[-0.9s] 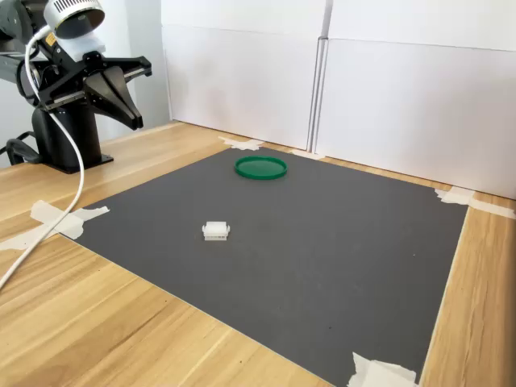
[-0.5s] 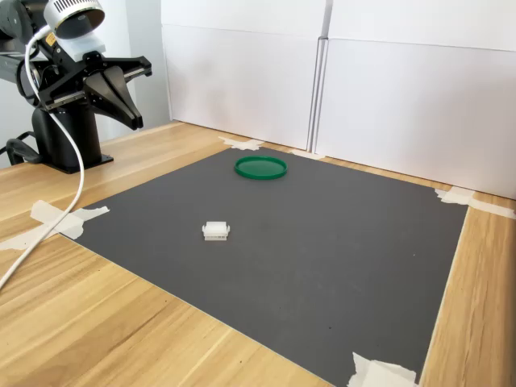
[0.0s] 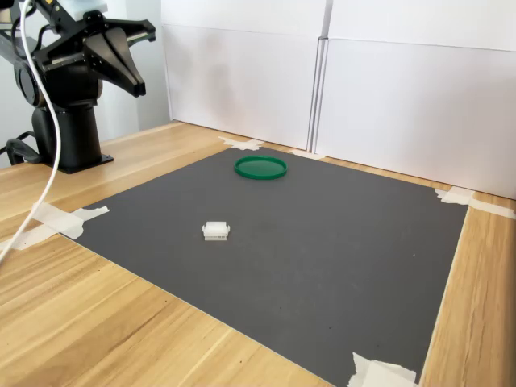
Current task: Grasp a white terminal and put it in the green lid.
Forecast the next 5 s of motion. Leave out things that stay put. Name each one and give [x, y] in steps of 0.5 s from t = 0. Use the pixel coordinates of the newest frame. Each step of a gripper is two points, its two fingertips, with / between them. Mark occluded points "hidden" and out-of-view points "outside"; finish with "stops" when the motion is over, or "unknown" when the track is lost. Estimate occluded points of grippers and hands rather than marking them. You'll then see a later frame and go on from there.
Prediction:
gripper: [142, 88]/[142, 88] [177, 67]/[177, 67] [184, 73]/[184, 73] [217, 80]/[217, 80] [231, 92]/[231, 92] [228, 99]/[228, 99] [212, 114]/[214, 118] [201, 120]/[193, 135] [186, 129]/[196, 147] [207, 146]/[217, 166] [215, 167]/[221, 194]

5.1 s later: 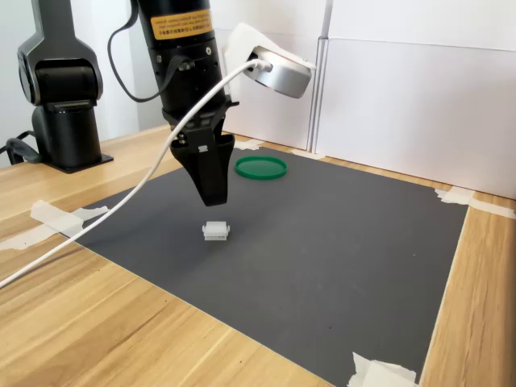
white terminal connector: [216, 231] [216, 231] [216, 231] [216, 231] [225, 207] [251, 147] [259, 141] [264, 149] [250, 164] stops
gripper: [211, 175]/[215, 202] [223, 178]/[233, 202] [216, 197]/[226, 221] [211, 215]/[220, 242] [214, 219]/[218, 232] [249, 140]/[259, 145] [256, 133]/[267, 138] [258, 145]/[269, 151] [247, 148]/[266, 157] [305, 58]/[306, 57] [218, 34]/[218, 34]

